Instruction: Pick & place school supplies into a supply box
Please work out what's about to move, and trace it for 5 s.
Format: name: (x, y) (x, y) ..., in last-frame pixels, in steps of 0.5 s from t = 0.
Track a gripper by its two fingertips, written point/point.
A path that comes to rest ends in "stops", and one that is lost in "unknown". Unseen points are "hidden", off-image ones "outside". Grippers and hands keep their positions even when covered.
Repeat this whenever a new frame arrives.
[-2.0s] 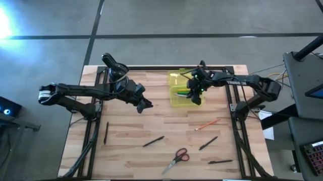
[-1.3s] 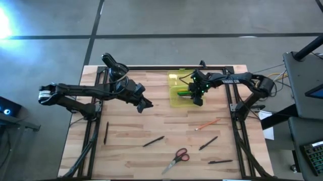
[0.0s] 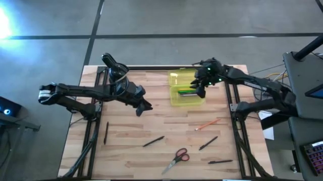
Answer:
black pen: (106, 133) (106, 133) (106, 133) (106, 133) (106, 133) (108, 134) hidden (124, 136) (123, 136) stops
robot's left gripper: (152, 106)/(152, 109) (139, 120)/(140, 124) (116, 125)/(115, 129) (103, 128)/(104, 130) (103, 130)/(103, 130) (105, 134)/(105, 134) (118, 141)/(118, 141) (132, 139)/(132, 139) (124, 135)/(123, 136) (121, 132)/(119, 134) (122, 135)/(120, 137)
robot's right gripper: (190, 87)/(190, 85) (196, 95)/(197, 92) (197, 96)/(198, 94) stops

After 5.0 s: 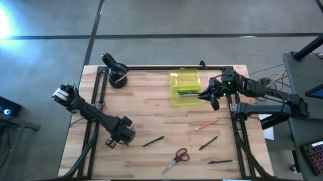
black pen: (121, 136) hidden (131, 132) (138, 126) (150, 114) (162, 103) (166, 103) (166, 102) (167, 101) (167, 100) (173, 104)
robot's left gripper: (122, 135)/(120, 137) (120, 136)/(118, 139) (126, 136)/(126, 136) (137, 124)/(137, 124) (159, 103)/(159, 103) (164, 100)/(164, 100) (167, 103)/(167, 103) (167, 102)/(167, 102) (167, 102)/(167, 102) (168, 100)/(168, 100) (169, 97)/(169, 96)
robot's right gripper: (198, 98)/(198, 96) (198, 98)/(198, 96) (198, 97)/(198, 95) (194, 90)/(194, 89) (184, 91)/(184, 88) (177, 100)/(175, 95) (172, 101)/(170, 98) (172, 100)/(170, 98) (169, 98)/(167, 96) (169, 97)/(168, 97) (175, 102)/(175, 101)

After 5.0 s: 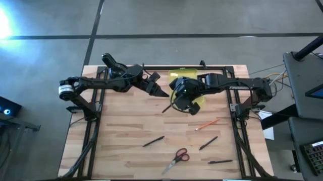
black pen: (173, 104) (181, 101) (187, 96) (189, 96) stops
robot's left gripper: (169, 97)/(169, 96) (167, 87)/(167, 87) (155, 82)/(156, 84) (154, 80)/(155, 82) (155, 82)/(155, 84) (155, 83)/(155, 85) (155, 83)/(155, 85) (148, 103)/(148, 105) (142, 123)/(141, 126) (145, 136)/(145, 139) (147, 141)/(148, 143)
robot's right gripper: (175, 102)/(175, 101) (184, 101)/(184, 100) (189, 98)/(188, 97) (190, 97)/(190, 97) (191, 99)/(191, 99) (192, 99)/(192, 97) (192, 95)/(192, 93) (192, 94)/(192, 92) (189, 105)/(190, 102) (190, 120)/(189, 117) (191, 127)/(191, 123)

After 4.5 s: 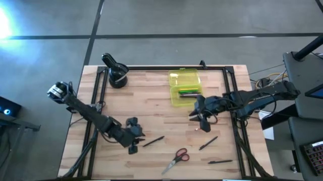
black pen: (154, 141) (154, 142) (154, 142) (155, 142) (159, 137) (164, 133) (168, 129) (171, 126) stops
robot's left gripper: (145, 136)/(145, 139) (147, 141)/(148, 143) (146, 142)/(147, 145) (145, 144)/(145, 146) (144, 145)/(144, 145) (152, 138)/(152, 139) (160, 133)/(160, 133) (167, 129)/(167, 129) stops
robot's right gripper: (190, 120)/(189, 117) (191, 127)/(191, 123) (191, 128)/(191, 124) (191, 128)/(191, 125) (187, 128)/(186, 124) (185, 127)/(183, 122) (184, 128)/(181, 121) (179, 128)/(176, 124) (176, 130)/(174, 127) (176, 125)/(174, 122) (177, 127)/(175, 124)

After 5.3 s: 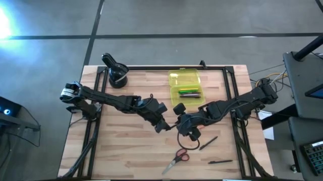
black pen: (173, 126) (176, 123) (179, 121) (183, 113) (188, 101) (189, 97) (188, 97) (189, 97) stops
robot's left gripper: (170, 128)/(170, 128) (170, 128)/(170, 129) (170, 126)/(171, 128) (168, 106)/(169, 109) (153, 86)/(154, 90) stops
robot's right gripper: (177, 126)/(176, 123) (177, 124)/(176, 123) (177, 121)/(176, 121) (176, 118)/(176, 118) (185, 103)/(185, 103) (191, 103)/(191, 103) (187, 101)/(187, 101) (189, 100)/(189, 99) (191, 100)/(191, 99) stops

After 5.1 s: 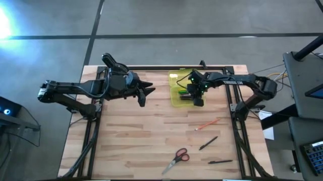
robot's left gripper: (153, 84)/(155, 88) (153, 84)/(155, 88) (153, 85)/(155, 89) (153, 86)/(155, 90) (152, 88)/(154, 92) (152, 88)/(153, 94) (149, 92)/(150, 97) stops
robot's right gripper: (191, 99)/(191, 97) (192, 102)/(192, 102) (193, 100)/(193, 100) (192, 97)/(192, 97) (192, 98)/(192, 98) (195, 113)/(195, 113) (196, 120)/(196, 120) (206, 119)/(206, 120) (207, 119)/(209, 120) (205, 121)/(209, 124) (207, 121)/(212, 123)

